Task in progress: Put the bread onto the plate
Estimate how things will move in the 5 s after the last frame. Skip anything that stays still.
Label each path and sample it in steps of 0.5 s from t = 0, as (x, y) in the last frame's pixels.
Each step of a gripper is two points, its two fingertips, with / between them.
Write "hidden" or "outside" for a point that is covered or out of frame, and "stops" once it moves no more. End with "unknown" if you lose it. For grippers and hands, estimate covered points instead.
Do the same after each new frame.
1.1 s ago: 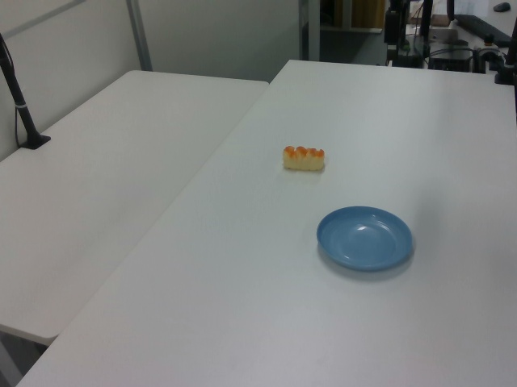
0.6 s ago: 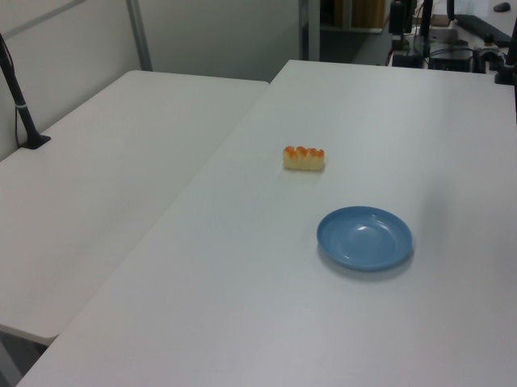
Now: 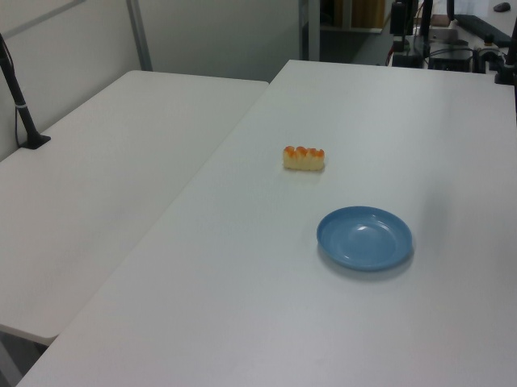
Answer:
small bread loaf: (304, 159) (304, 159) (304, 159) (304, 159) (303, 159) (299, 157) (318, 149) (346, 190) (359, 218) (361, 229) (364, 235)
gripper: (408, 35)/(399, 51) (394, 50)/(384, 64) (349, 90)/(340, 106) (324, 134)/(315, 151) (308, 151)/(299, 168) (299, 158)/(296, 164) (319, 149)/(317, 156) (344, 190)/(343, 199) (357, 219)/(356, 228) (362, 227)/(358, 241) (363, 215)/(356, 242)

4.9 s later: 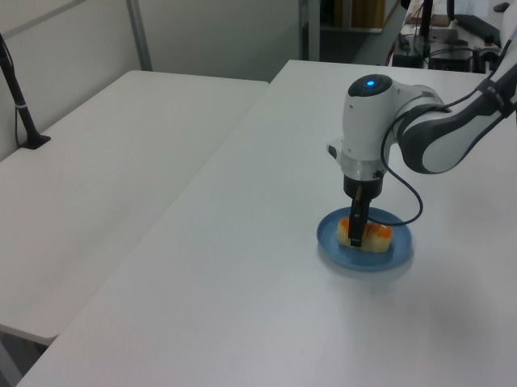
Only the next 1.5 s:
gripper: (364, 222)/(358, 247) (365, 165)/(355, 191) (371, 92)/(358, 113) (389, 63)/(378, 80)

